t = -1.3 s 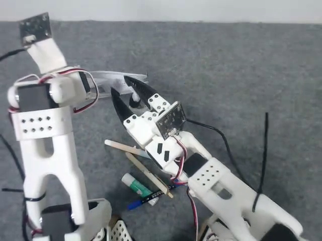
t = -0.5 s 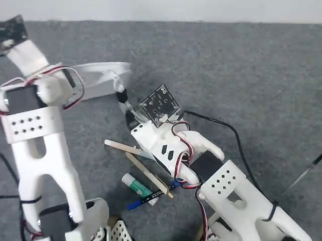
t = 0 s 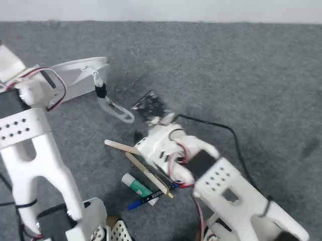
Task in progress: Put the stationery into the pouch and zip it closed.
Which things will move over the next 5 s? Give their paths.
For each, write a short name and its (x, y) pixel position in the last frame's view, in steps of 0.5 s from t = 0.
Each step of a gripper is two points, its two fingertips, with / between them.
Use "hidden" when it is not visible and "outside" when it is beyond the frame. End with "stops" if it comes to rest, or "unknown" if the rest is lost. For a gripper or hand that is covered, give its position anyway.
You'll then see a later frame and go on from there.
translucent zipper pouch: (75, 81) (71, 81) (67, 81) (62, 81) (63, 82) (67, 82) (84, 81) (93, 79) (102, 78) (100, 78) (98, 80)
beige pen: (149, 175) (150, 175) (151, 176) (152, 176) (152, 170) (145, 161) (144, 143) (133, 120) (122, 98) (113, 73) (99, 59)
left gripper: (48, 90)/(50, 92) (44, 91)/(46, 93) (40, 92)/(42, 94) (36, 93)/(38, 95) (36, 94)/(38, 96) (40, 93)/(42, 95) (57, 90)/(59, 92) (67, 89)/(69, 91) (76, 89)/(78, 91) stops
right gripper: (135, 132)/(149, 123) (137, 144)/(149, 137) (140, 156)/(148, 150) (142, 168)/(148, 164) (140, 159)/(145, 155) (134, 146)/(140, 142) (132, 125)/(140, 121) (121, 103)/(131, 98) (111, 81)/(121, 76) (103, 63)/(114, 56) (89, 51)/(100, 44)

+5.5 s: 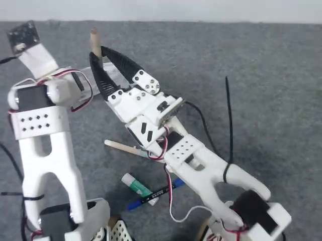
translucent zipper pouch: (99, 81) (105, 84) (105, 85) (105, 85) (105, 84) (104, 84) (104, 85) (104, 86) (105, 85) (109, 89) (109, 90)
beige pen: (99, 58) (99, 63) (101, 67) (104, 69) (108, 71) (113, 77) (111, 78) (106, 89) (98, 110) (101, 110) (104, 102)
left gripper: (73, 89)/(75, 91) (76, 90)/(78, 92) (76, 90)/(78, 92) (76, 90)/(78, 92) (76, 90)/(78, 92) (77, 91)/(79, 93) (77, 91)/(79, 93) (79, 93)/(81, 95) (80, 93)/(82, 95) (82, 94)/(84, 96) (82, 95)/(85, 97)
right gripper: (91, 52)/(101, 46) (92, 60)/(101, 53) (94, 64)/(103, 58) (97, 67)/(107, 61) (101, 68)/(111, 62) (106, 72)/(116, 66) (104, 73)/(114, 67) (98, 87)/(107, 80) (88, 113)/(95, 103) (94, 115)/(101, 101) (94, 105)/(102, 91)

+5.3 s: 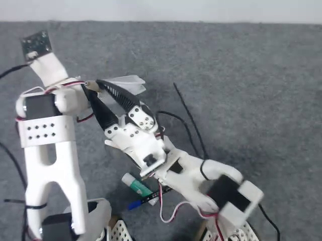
translucent zipper pouch: (109, 90) (109, 90) (109, 90) (103, 90) (100, 90) (99, 90) (98, 90) (81, 91) (78, 91) (75, 90) (75, 90)
beige pen: (101, 91) (100, 91) (102, 93) (99, 93) (97, 92) (95, 91) (94, 91) (77, 92) (74, 92) (71, 91) (71, 91)
left gripper: (82, 95)/(85, 97) (82, 95)/(85, 97) (82, 95)/(85, 97) (76, 95)/(78, 97) (72, 95)/(74, 97) (70, 95)/(72, 97) (68, 95)/(70, 97) (53, 97)/(55, 99) (50, 97)/(52, 99) stops
right gripper: (89, 89)/(96, 80) (93, 92)/(101, 84) (97, 92)/(109, 80) (108, 82)/(121, 70) (116, 91)/(128, 77) (137, 107)/(150, 96) (162, 124)/(175, 117) (156, 170)/(167, 159) (153, 195)/(160, 182) (153, 200)/(156, 185) (154, 199)/(158, 186)

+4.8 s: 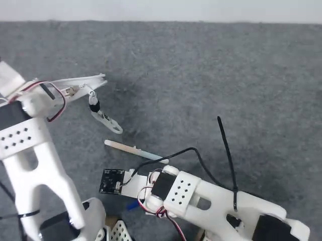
translucent zipper pouch: (75, 90) (75, 90) (75, 90) (74, 90) (72, 90) (72, 90) (72, 90) (72, 90) (72, 90) (81, 87) (92, 86)
beige pen: (71, 91) (71, 91) (71, 91) (70, 92) (68, 92) (68, 92) (68, 92) (68, 92) (68, 92) (72, 91) (83, 90)
blue and black marker: (156, 194) (155, 193) (156, 191) (156, 190) (161, 172) (168, 147) (168, 143) (169, 139) (168, 139) (173, 137) (163, 121)
left gripper: (48, 97)/(50, 99) (48, 97)/(50, 99) (48, 97)/(50, 99) (47, 98)/(49, 100) (45, 98)/(47, 100) (45, 98)/(47, 100) (45, 98)/(47, 100) (45, 98)/(47, 100) (45, 98)/(47, 100) (56, 95)/(58, 98) (66, 94)/(68, 96)
right gripper: (154, 200)/(158, 186) (153, 197)/(157, 186) (154, 194)/(155, 189) (154, 193)/(155, 187) (158, 173)/(160, 168) (163, 146)/(167, 141) (162, 141)/(168, 136) (162, 136)/(168, 131) (159, 132)/(164, 128) (163, 124)/(168, 122) (155, 105)/(161, 103)

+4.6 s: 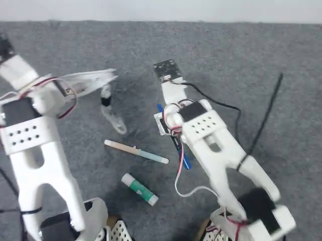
translucent zipper pouch: (83, 86) (94, 86) (105, 86) (110, 86) (110, 87) (111, 89) (108, 86) (112, 89) (112, 90) (101, 92) (87, 93)
beige pen: (73, 90) (85, 90) (97, 89) (102, 89) hidden hidden hidden hidden hidden hidden hidden
blue and black marker: (174, 137) (161, 116) (147, 96) (130, 74) (116, 70) (107, 78) (113, 89) (113, 101) hidden (92, 93) (83, 93)
left gripper: (58, 95)/(60, 97) (68, 94)/(70, 96) (78, 92)/(80, 94) (82, 92)/(84, 94) (82, 92)/(84, 94) (83, 92)/(85, 94) (84, 93)/(86, 95) (83, 93)/(85, 95) (83, 93)/(85, 95) (71, 94)/(73, 96) (56, 96)/(58, 98)
right gripper: (165, 123)/(170, 120) (153, 101)/(159, 99) (141, 79)/(148, 78) (126, 59)/(133, 57) (112, 58)/(120, 54) (102, 67)/(110, 63) (108, 85)/(116, 80) (110, 104)/(116, 99) (113, 111)/(126, 94) (127, 109)/(141, 94) (132, 132)/(146, 118)

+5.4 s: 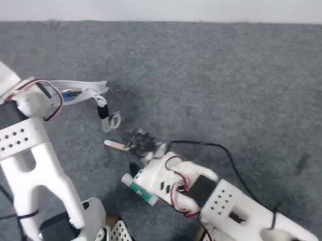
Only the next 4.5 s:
translucent zipper pouch: (75, 92) (73, 93) (73, 93) (73, 93) (73, 93) (105, 86) (128, 92) (127, 92) (126, 92) (123, 92)
blue and black marker: (72, 93) (69, 94) (69, 94) (69, 94) (69, 94) (101, 86) (125, 93) (124, 93) (123, 93) (121, 93)
green and white glue stick: (140, 189) hidden hidden (142, 187) (144, 175) (159, 137) (163, 109) (146, 95) (131, 85) (126, 88)
left gripper: (45, 96)/(47, 98) (42, 97)/(44, 99) (42, 97)/(44, 99) (42, 97)/(44, 99) (42, 97)/(44, 99) (76, 88)/(78, 90) (99, 87)/(101, 89) (98, 87)/(100, 89) (97, 86)/(99, 88) (94, 86)/(96, 88)
right gripper: (131, 163)/(145, 151) (131, 184)/(142, 169) (134, 190)/(144, 176) (136, 187)/(144, 180) (136, 171)/(145, 165) (148, 131)/(165, 122) (153, 104)/(171, 97) (136, 91)/(154, 83) (120, 81)/(140, 72) (114, 86)/(130, 76)

